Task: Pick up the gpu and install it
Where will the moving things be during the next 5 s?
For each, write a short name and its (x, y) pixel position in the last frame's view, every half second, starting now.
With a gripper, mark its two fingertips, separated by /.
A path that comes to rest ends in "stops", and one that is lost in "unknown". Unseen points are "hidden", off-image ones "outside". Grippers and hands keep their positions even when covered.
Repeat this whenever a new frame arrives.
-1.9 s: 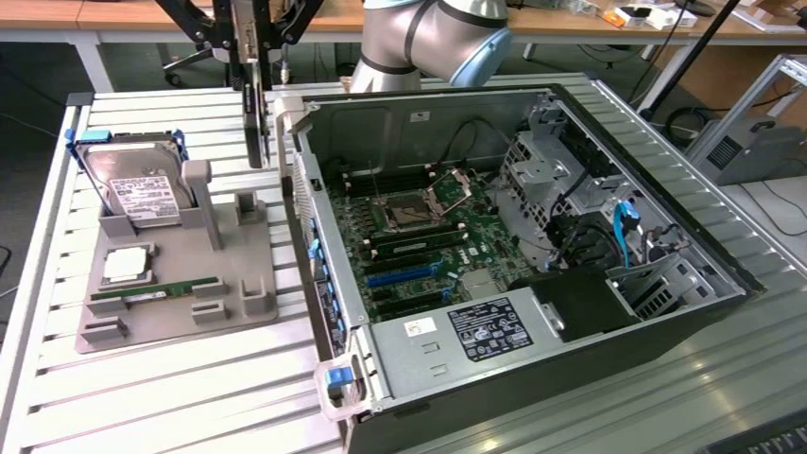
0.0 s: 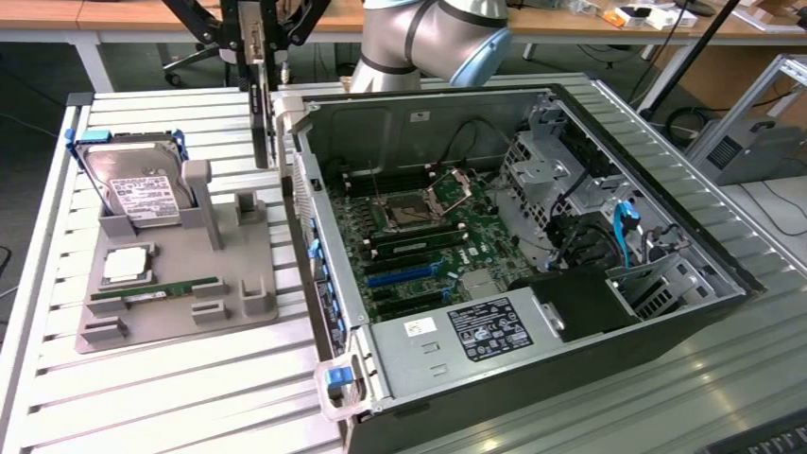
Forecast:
graphics card: (262, 106) (266, 107) (269, 107) (272, 108) (275, 109) (278, 109) (280, 110) (283, 111) (285, 111) stops
gripper: (307, 84)/(290, 85) (309, 85)/(291, 85) (311, 85)/(294, 85) (316, 86)/(298, 86) (318, 86)/(300, 86) (320, 87)/(303, 87) (323, 88)/(306, 88) (325, 89)/(308, 89) (327, 90)/(310, 90) stops

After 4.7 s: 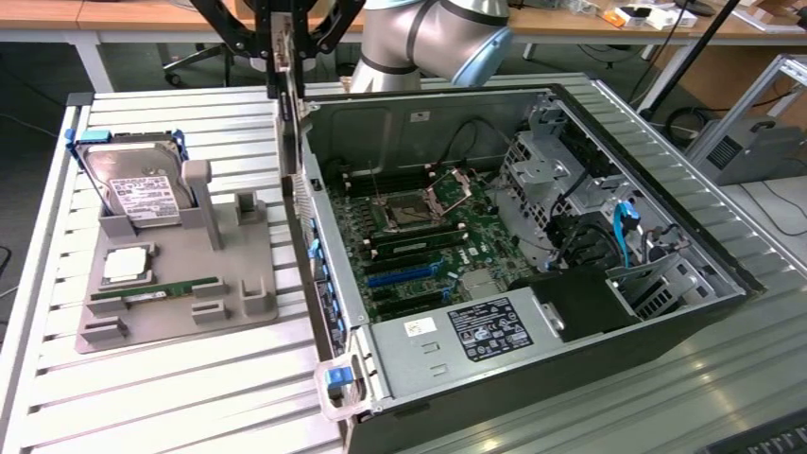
graphics card: (289, 112) (292, 113) (295, 114) (297, 115) (300, 116) (302, 117) (304, 118) (307, 118) (310, 119) stops
gripper: (331, 91)/(314, 91) (333, 92)/(316, 92) (336, 92)/(319, 93) (338, 93)/(321, 94) (340, 94)/(323, 94) (342, 95)/(325, 95) (343, 95)/(327, 96) (346, 97)/(329, 97) (349, 98)/(332, 98) stops

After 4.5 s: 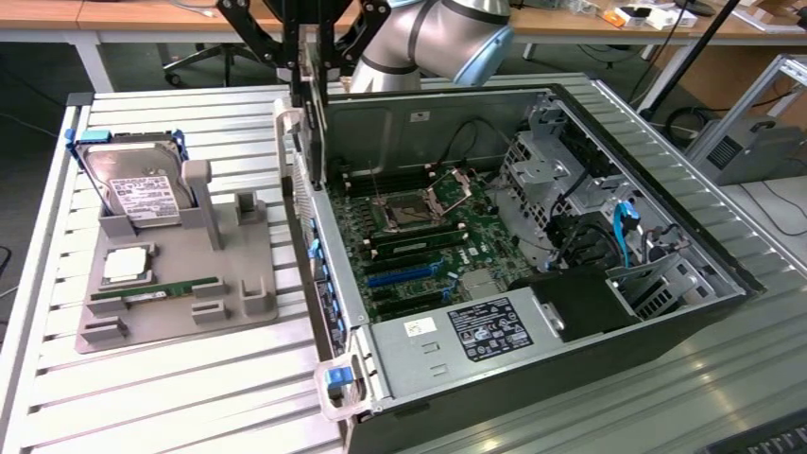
graphics card: (313, 120) (315, 121) (317, 121) (319, 122) (321, 123) (323, 124) (326, 124) (328, 125) (330, 126) stops
gripper: (351, 98)/(334, 99) (353, 99)/(337, 100) (355, 100)/(338, 101) (356, 101)/(340, 102) (358, 102)/(342, 102) (360, 103)/(344, 103) (361, 103)/(345, 104) (364, 104)/(347, 104) stops

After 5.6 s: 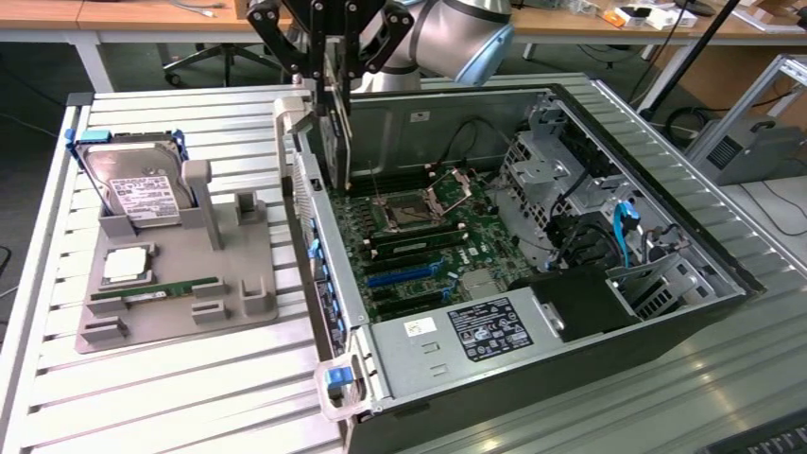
graphics card: (337, 129) (339, 129) (340, 130) (342, 131) (344, 131) (346, 132) (348, 132) (349, 133) (352, 134) stops
gripper: (371, 107)/(355, 107) (373, 107)/(357, 108) (375, 108)/(359, 109) (376, 109)/(360, 109) (378, 110)/(362, 110) (379, 110)/(364, 111) (381, 111)/(365, 111) (383, 111)/(367, 112) stops

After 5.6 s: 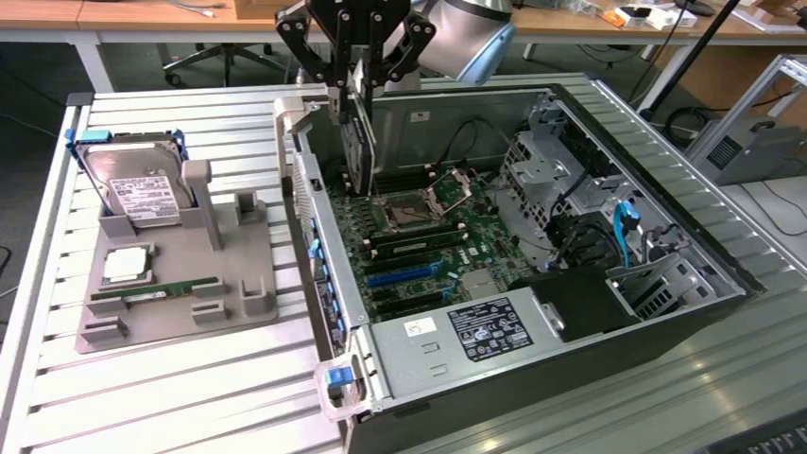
graphics card: (358, 136) (360, 137) (363, 137) (366, 138) (369, 139) (373, 140) (377, 141) (382, 141) (386, 142) (390, 143) (394, 144)
gripper: (390, 114)/(374, 115) (392, 114)/(377, 115) (394, 115)/(379, 116) (397, 116)/(381, 116) (399, 116)/(384, 117) (402, 117)/(386, 118) (405, 118)/(390, 119) (409, 119)/(393, 120) (414, 121)/(399, 121) (418, 122)/(403, 123) (421, 124)/(406, 124)

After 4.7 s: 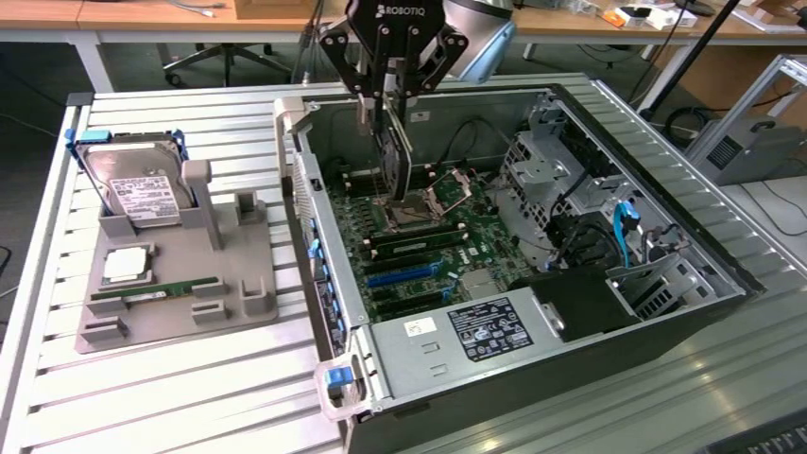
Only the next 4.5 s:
graphics card: (392, 144) (396, 145) (398, 146) (401, 146) (402, 150) (406, 152) (411, 153) (417, 154) (424, 154) (430, 155)
gripper: (420, 123)/(405, 124) (422, 124)/(407, 125) (424, 126)/(409, 126) (426, 125)/(412, 125) (428, 127)/(413, 128) (431, 131)/(417, 131) (435, 132)/(421, 132) (442, 132)/(428, 133) (447, 132)/(433, 133) (452, 133)/(439, 134)

